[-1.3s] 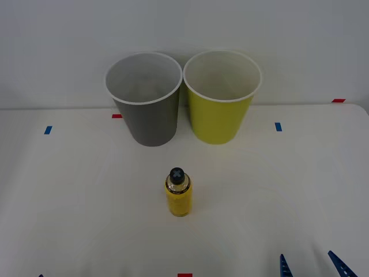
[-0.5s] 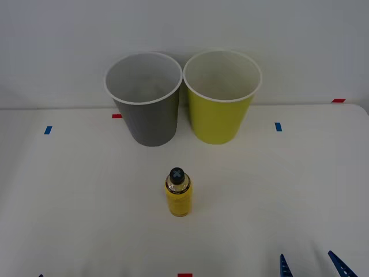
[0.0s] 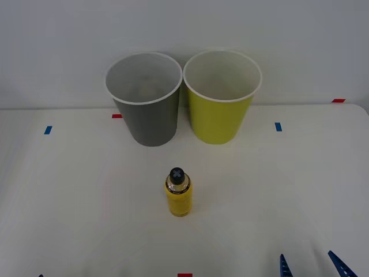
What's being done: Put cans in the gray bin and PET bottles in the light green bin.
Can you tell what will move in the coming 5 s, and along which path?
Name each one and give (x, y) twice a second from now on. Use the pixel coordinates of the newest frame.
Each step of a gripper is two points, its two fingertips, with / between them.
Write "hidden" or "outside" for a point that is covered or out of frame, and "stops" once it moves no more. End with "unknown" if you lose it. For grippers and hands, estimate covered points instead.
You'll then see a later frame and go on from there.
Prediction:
robot's left gripper: outside outside outside outside outside outside outside (114, 257)/(72, 244) (129, 239)/(91, 222) (157, 235)/(123, 211) (179, 216)/(146, 192)

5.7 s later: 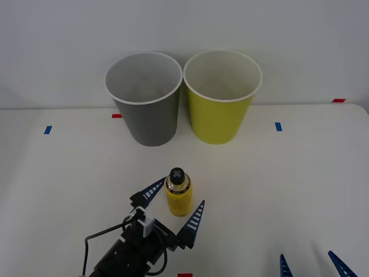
yellow PET bottle with black cap: (179, 194) (179, 194) (180, 195) (181, 191) (176, 178) (159, 155) (149, 113) (158, 71) (192, 42) (214, 29) (230, 27)
robot's left gripper: (202, 203)/(168, 180) (209, 192)/(176, 169) (206, 186)/(182, 169) (196, 182)/(190, 177) (189, 171)/(184, 166) (171, 151)/(164, 146) (166, 109)/(159, 105) (172, 61)/(164, 57) (208, 28)/(200, 25) (234, 15)/(227, 13) (252, 16)/(245, 14)

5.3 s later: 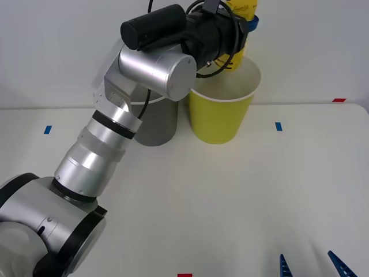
yellow PET bottle with black cap: (238, 25) (240, 27) (229, 79) (219, 110) (218, 115) (220, 114) stops
robot's left gripper: (250, 17)/(243, 14) (253, 18)/(246, 15) (260, 20)/(234, 11) (262, 17)/(222, 4) (224, 24)/(181, 6) (163, 83)/(120, 67) (141, 118)/(99, 106) (135, 132)/(94, 121) (129, 152)/(86, 139) (120, 172)/(80, 163) (109, 206)/(69, 201)

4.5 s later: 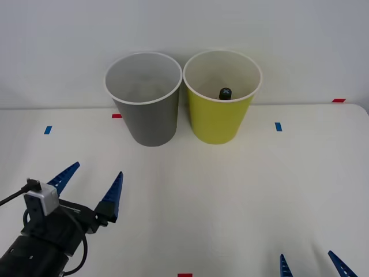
robot's left gripper: (120, 174)/(80, 165) (108, 208)/(69, 203) (99, 238)/(58, 235) (98, 248)/(56, 244) (98, 255)/(55, 252) (98, 260)/(55, 257) stops

